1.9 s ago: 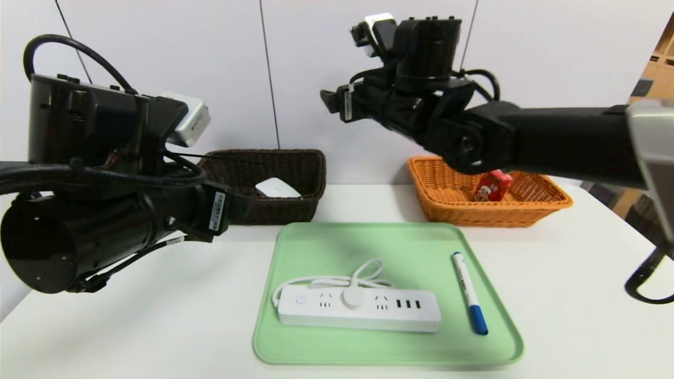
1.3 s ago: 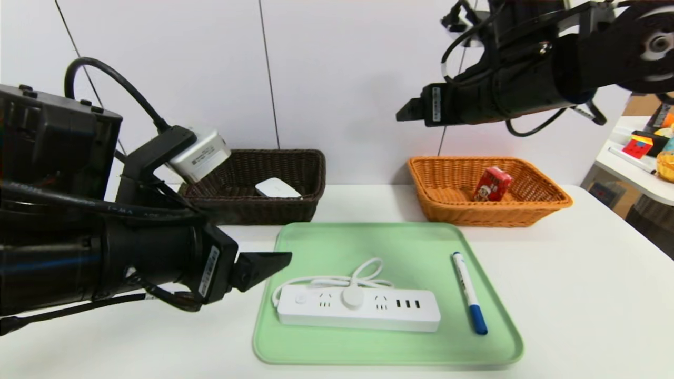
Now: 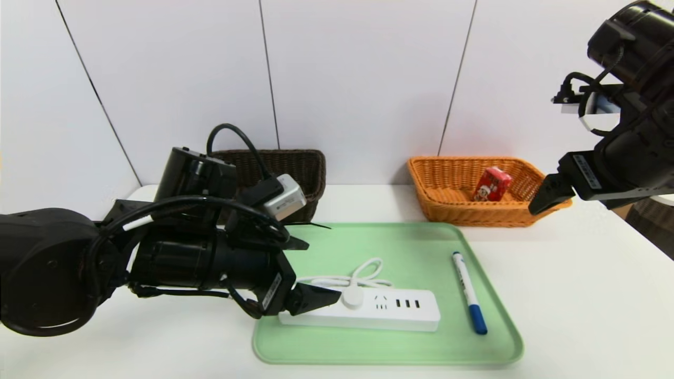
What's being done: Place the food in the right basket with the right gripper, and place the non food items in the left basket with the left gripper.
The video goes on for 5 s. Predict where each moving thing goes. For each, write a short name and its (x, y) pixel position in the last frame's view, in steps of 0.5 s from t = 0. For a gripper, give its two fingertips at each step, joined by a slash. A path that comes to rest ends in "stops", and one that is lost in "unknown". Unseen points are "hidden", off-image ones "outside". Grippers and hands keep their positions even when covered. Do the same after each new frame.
white power strip: (358, 306) (358, 306) (358, 306) (358, 306) (358, 306) (355, 302) (350, 293) (348, 284) (347, 277) (346, 272) (346, 262)
robot's left gripper: (307, 249)/(339, 293) (311, 250)/(343, 291) (310, 257)/(340, 296) (309, 258)/(338, 293) (312, 257)/(341, 291) (317, 260)/(337, 284) (321, 262)/(323, 264) (321, 261)/(323, 262) (324, 251)/(326, 253) (327, 240)/(329, 242) (327, 228)/(329, 230)
robot's right gripper: (538, 206)/(609, 197) (540, 201)/(613, 193) (537, 195)/(609, 188) (529, 190)/(599, 184) (525, 192)/(594, 186) (522, 194)/(591, 187) stops

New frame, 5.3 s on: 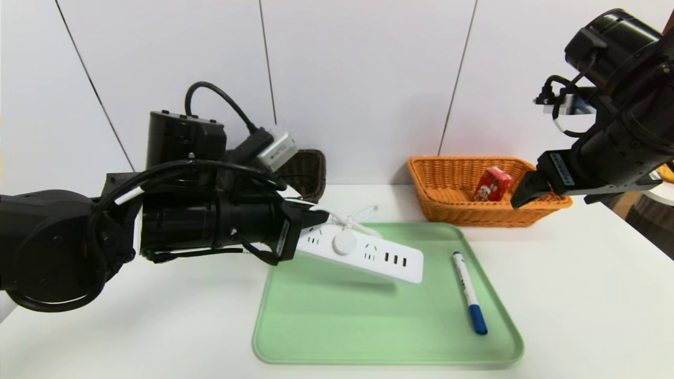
white power strip: (348, 249) (331, 197) (277, 149) (239, 143) (237, 156) (232, 160) (241, 168) (248, 177) (255, 185) stops
robot's left gripper: (325, 212)/(328, 214) (305, 162)/(308, 163) (247, 117)/(250, 118) (214, 116)/(216, 116) (215, 130)/(217, 130) (211, 134)/(213, 135) (223, 143)/(225, 143) (229, 150)/(233, 150) (221, 149)/(247, 153) (212, 128)/(249, 134) (220, 119)/(263, 127)
robot's right gripper: (521, 200)/(589, 192) (523, 201)/(591, 193) (531, 199)/(602, 191) (550, 198)/(624, 191) (565, 196)/(639, 185) (573, 193)/(648, 182) (579, 194)/(655, 184) (582, 197)/(658, 188) (583, 198)/(658, 189) (586, 197)/(662, 189) (592, 198)/(670, 189)

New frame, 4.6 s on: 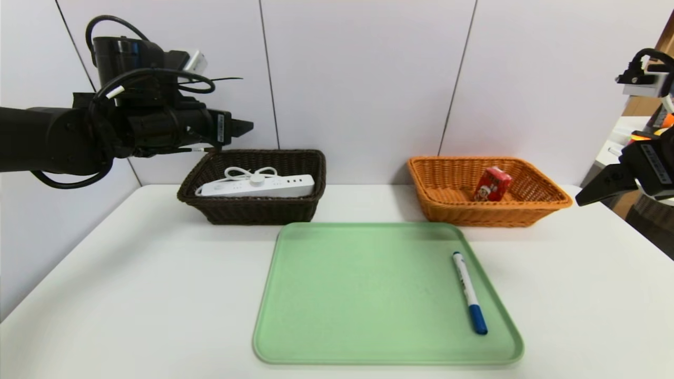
robot's left gripper: (213, 119)/(252, 125) (226, 124)/(271, 132) (257, 134)/(311, 145) (281, 142)/(341, 153) (344, 152)/(411, 161) (398, 212)/(465, 229) (411, 237)/(475, 257) (416, 253)/(480, 272) (423, 265)/(486, 284) (423, 272)/(484, 291) (423, 274)/(482, 293)
robot's right gripper: (586, 197)/(662, 188) (594, 199)/(672, 191) (603, 205)/outside (605, 206)/outside (611, 221)/outside (620, 232)/outside (629, 245)/outside (636, 258)/outside (646, 270)/outside (656, 276)/outside (661, 279)/outside

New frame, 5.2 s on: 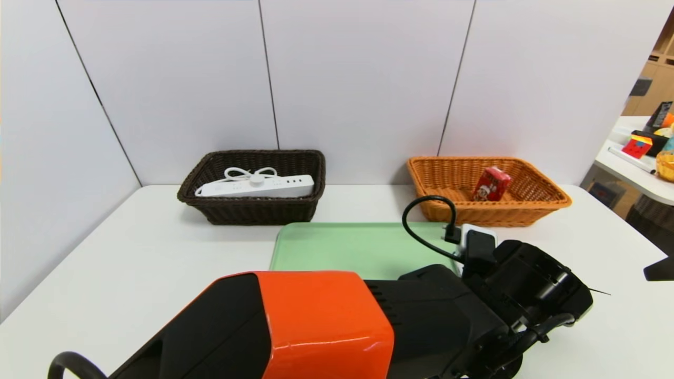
white marker with blue cap: (470, 293) hidden (443, 288) (434, 288) hidden hidden hidden hidden hidden hidden hidden
robot's left gripper: (422, 276)/(481, 295) (410, 273)/(466, 293) (416, 267)/(474, 283) (408, 278)/(464, 291) (397, 272)/(452, 281) (393, 269)/(447, 278) (390, 271)/(444, 279) (389, 272)/(443, 280) (389, 271)/(439, 278) (402, 271)/(421, 273) (405, 269)/(409, 270)

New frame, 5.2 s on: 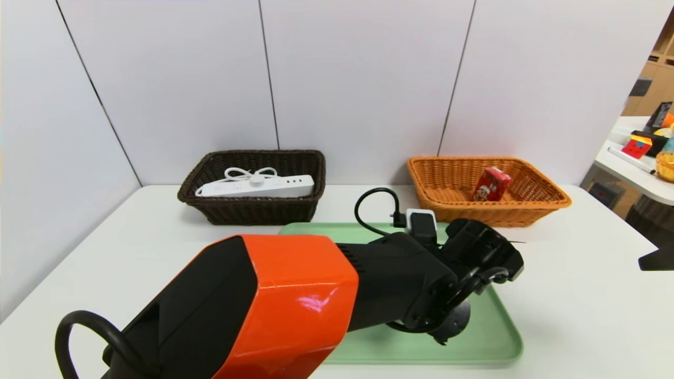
white marker with blue cap: hidden hidden hidden hidden (292, 144) (269, 154) (268, 159) hidden hidden hidden (310, 180)
robot's left gripper: (405, 269)/(410, 270) (406, 260)/(411, 260) (407, 226)/(413, 226) (370, 148)/(377, 148) (290, 122)/(295, 122) (262, 131)/(267, 131) (262, 143)/(266, 142) (265, 152)/(269, 151) (266, 153)/(271, 152) (256, 155)/(284, 149) (243, 146)/(283, 140)

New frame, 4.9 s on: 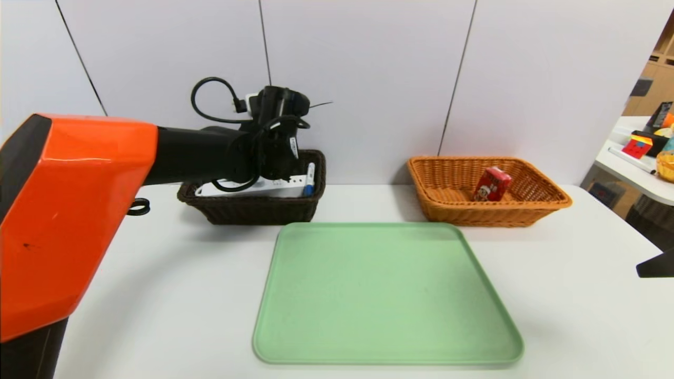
robot's left gripper: (249, 152)/(285, 146) (219, 119)/(268, 125) (167, 155)/(225, 172) (33, 199)/(120, 211) outside/(15, 264) outside outside outside outside outside outside
robot's right gripper: (648, 266)/outside (643, 259)/outside (635, 254)/outside (608, 240)/outside outside (273, 85)/outside outside outside outside outside outside

